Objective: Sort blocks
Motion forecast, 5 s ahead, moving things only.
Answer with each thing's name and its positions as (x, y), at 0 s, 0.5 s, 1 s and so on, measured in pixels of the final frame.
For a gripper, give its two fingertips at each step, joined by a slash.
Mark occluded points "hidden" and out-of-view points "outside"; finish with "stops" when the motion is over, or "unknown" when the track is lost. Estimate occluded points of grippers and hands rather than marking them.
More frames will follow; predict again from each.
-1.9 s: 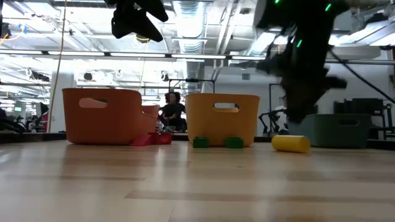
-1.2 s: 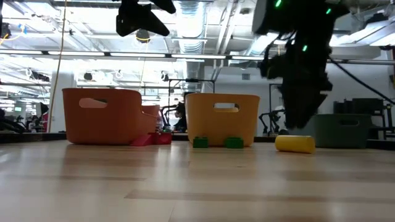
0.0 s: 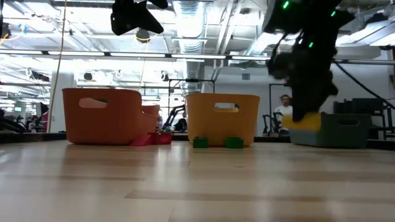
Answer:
yellow cylinder block: (301, 121) (386, 14) hidden hidden hidden hidden hidden hidden hidden hidden hidden
robot's left gripper: (162, 30)/(166, 8) (165, 33)/(169, 12) (178, 34)/(185, 14) (174, 34)/(179, 13) (162, 55)/(160, 43) (121, 94)/(118, 91) (152, 83)/(148, 81) (165, 99)/(162, 97) (160, 124)/(153, 124) (158, 131)/(149, 132) (156, 132)/(150, 134)
robot's right gripper: (297, 124)/(301, 125) outside outside outside outside (266, 35)/(279, 51) (246, 24)/(259, 44) (250, 18)/(264, 40) stops

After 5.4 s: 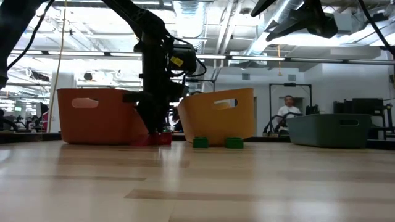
robot's left gripper: (157, 132)/(150, 133) (156, 132)/(151, 133) (154, 132)/(153, 133) (148, 131)/(148, 131) (154, 114)/(154, 114) (156, 110)/(156, 110) (162, 114)/(155, 117) (157, 128)/(150, 131) (149, 128)/(142, 131) (157, 117)/(153, 120) (160, 125)/(155, 129)

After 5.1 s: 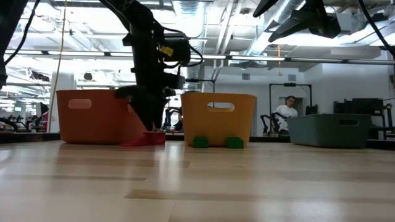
red arch block: (154, 139) (154, 139) (154, 140) (154, 140) (154, 140) (144, 141) (147, 131) (149, 111) (142, 93) (129, 97) hidden
red wedge block: (136, 141) (131, 141) (127, 142) (125, 142) (125, 142) (116, 142) stops
robot's left gripper: (158, 127)/(151, 130) (155, 125)/(148, 127) (147, 131)/(137, 130) (146, 121)/(138, 118) (147, 127)/(145, 126) (136, 143)/(133, 143) (140, 143)/(139, 142) (144, 117)/(143, 117) (149, 90)/(150, 89) (118, 102)/(119, 101) (106, 113)/(107, 113)
robot's right gripper: (254, 19)/(268, 41) (254, 17)/(268, 40) (252, 15)/(266, 38) (252, 15)/(266, 38) (253, 14)/(267, 37) (255, 10)/(269, 35) (255, 11)/(269, 35) (256, 10)/(269, 34) (257, 8)/(270, 33) (257, 2)/(270, 29) (257, 2)/(270, 29)

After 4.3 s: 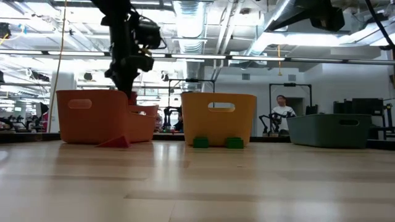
robot's left gripper: (127, 99)/(128, 99) (104, 112)/(105, 111) (106, 113)/(110, 112) (146, 83)/(145, 80) (141, 83)/(137, 80) (127, 121)/(118, 121) (124, 134)/(112, 135) (132, 131)/(119, 131) (139, 123)/(127, 123) (129, 142)/(120, 143) (125, 142)/(124, 142)

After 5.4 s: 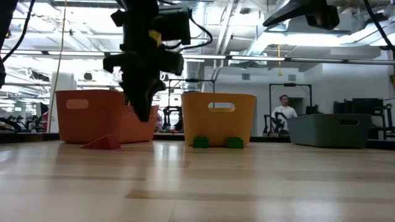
red wedge block: (103, 143) (103, 143) (103, 143) (111, 127) (120, 111) (128, 95) hidden hidden hidden hidden hidden
robot's left gripper: (141, 123)/(140, 123) (123, 128)/(108, 125) (111, 142)/(90, 143) (108, 142)/(100, 143) (154, 106)/(153, 105) (133, 91)/(137, 90) (113, 105)/(124, 103) (140, 82)/(149, 76) (183, 72)/(197, 65) (185, 116)/(208, 110) (188, 130)/(215, 122)
robot's right gripper: outside/(264, 25) outside/(265, 25) outside/(264, 25) outside/(264, 25) outside/(266, 24) outside/(264, 24) outside/(263, 25) (250, 2)/(263, 27) (248, 8)/(261, 30) outside/(260, 12) outside/(264, 17)

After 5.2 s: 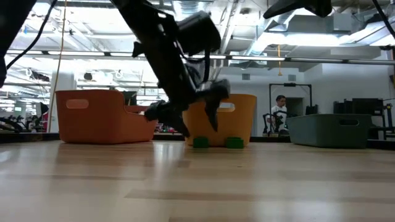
yellow-orange basket: (218, 119) (211, 119) (204, 119) (203, 119) (203, 119) (203, 119) (203, 119) (221, 119) (221, 119) (217, 119) (216, 119)
robot's left gripper: (191, 132)/(217, 125) (192, 142)/(217, 139) (190, 143)/(211, 143) (194, 119)/(213, 121) (209, 81)/(222, 77) (218, 88)/(227, 80) (216, 117)/(224, 113) (213, 118)/(213, 118) (206, 121)/(206, 120) (201, 121)/(202, 121) (200, 106)/(204, 107)
robot's right gripper: outside/(265, 17) outside/(266, 18) outside/(266, 18) outside/(265, 17) outside/(274, 8) outside/(275, 2) stops

